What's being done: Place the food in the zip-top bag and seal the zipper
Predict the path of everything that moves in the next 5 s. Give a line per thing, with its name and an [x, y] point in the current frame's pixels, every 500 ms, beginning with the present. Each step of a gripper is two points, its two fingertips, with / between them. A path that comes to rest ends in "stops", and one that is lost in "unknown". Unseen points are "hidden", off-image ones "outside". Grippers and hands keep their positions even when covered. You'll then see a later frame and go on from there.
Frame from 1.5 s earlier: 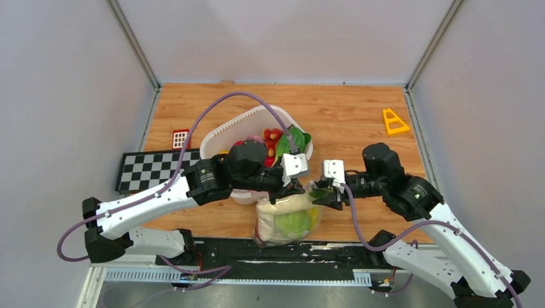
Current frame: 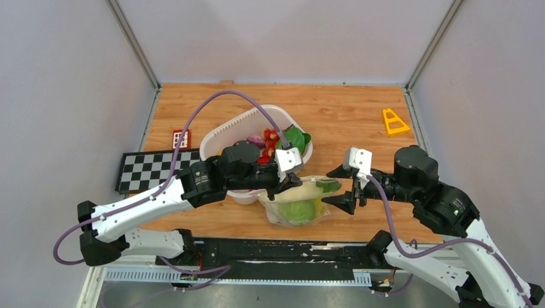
clear zip-top bag of toy vegetables: [297, 201] [297, 202] [296, 202] [296, 203] [298, 205] [293, 205] [292, 207] [291, 209] [299, 201] [310, 188] [315, 191]
robot's left gripper: [302, 183]/[302, 183] [303, 185]/[303, 185] [303, 185]/[303, 185] [302, 186]/[302, 186] [303, 186]/[303, 186] [293, 185]/[293, 185] [284, 186]/[284, 186] [300, 188]/[300, 188] [299, 186]/[299, 187] [277, 152]/[291, 181] [265, 148]/[284, 171]
robot's right gripper: [321, 198]/[325, 176] [317, 184]/[323, 162] [308, 189]/[309, 178] [311, 192]/[312, 180] [310, 188]/[310, 184] [320, 185]/[320, 181] [322, 195]/[326, 173] [306, 193]/[307, 172] [306, 185]/[306, 184] [329, 155]/[330, 154] [340, 144]/[341, 143]

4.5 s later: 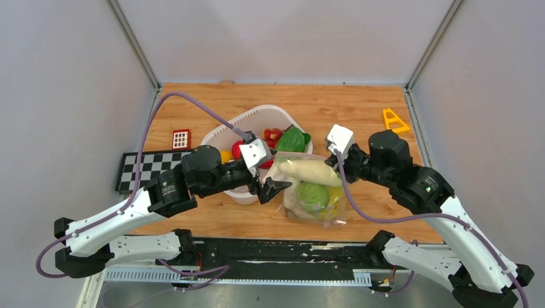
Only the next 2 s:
clear zip-top bag of toy vegetables: [310, 188] [315, 190] [320, 193] stops
robot's left gripper: [278, 154]/[292, 182] [266, 148]/[285, 172] [261, 146]/[282, 167] [243, 139]/[268, 152] [206, 141]/[231, 138]
robot's right gripper: [327, 160]/[327, 159] [343, 137]/[344, 136] [324, 198]/[329, 185] [326, 168]/[348, 153] [356, 139]/[382, 143]

